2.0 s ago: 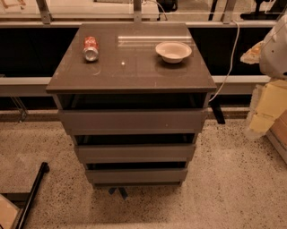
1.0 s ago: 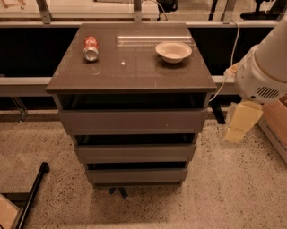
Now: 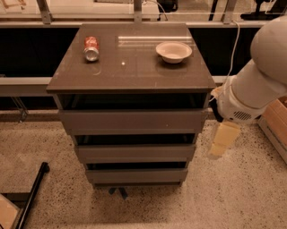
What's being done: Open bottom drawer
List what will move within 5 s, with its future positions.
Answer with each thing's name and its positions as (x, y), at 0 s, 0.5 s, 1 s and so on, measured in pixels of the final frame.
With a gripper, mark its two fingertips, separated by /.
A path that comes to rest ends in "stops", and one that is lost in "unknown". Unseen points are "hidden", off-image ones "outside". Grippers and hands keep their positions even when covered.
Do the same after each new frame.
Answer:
robot gripper: (212, 93)/(213, 157) (205, 107)/(208, 167) (198, 118)/(202, 176) (192, 125)/(197, 181) (191, 126)/(196, 182) (183, 136)/(187, 189) (178, 146)/(182, 195) (172, 151)/(176, 198) (164, 156)/(170, 200) (164, 158)/(169, 201) (161, 161)/(165, 203)

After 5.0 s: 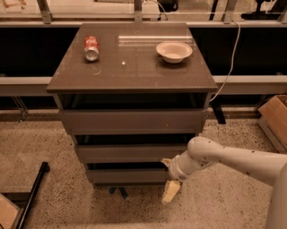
robot gripper: (161, 161)/(165, 203) (163, 163)/(164, 202) (164, 165)/(162, 202) (163, 165)/(161, 200) (162, 165)/(160, 198) (161, 164)/(159, 194) (161, 164)/(158, 194) (161, 164)/(155, 193) (159, 163)/(152, 192) (157, 165)/(151, 186) (155, 168)/(152, 180)

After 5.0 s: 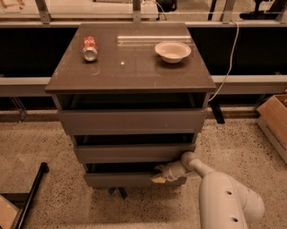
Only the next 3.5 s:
grey drawer: (136, 175) (136, 178) (136, 182) (136, 187) (136, 190) (136, 192) (136, 194) (136, 195)
robot gripper: (155, 168)/(152, 180) (153, 175)/(152, 184) (152, 181)/(152, 190) (152, 189)/(151, 199) (152, 194)/(151, 204) (152, 200)/(151, 211) (152, 204)/(150, 214) (152, 204)/(150, 215)

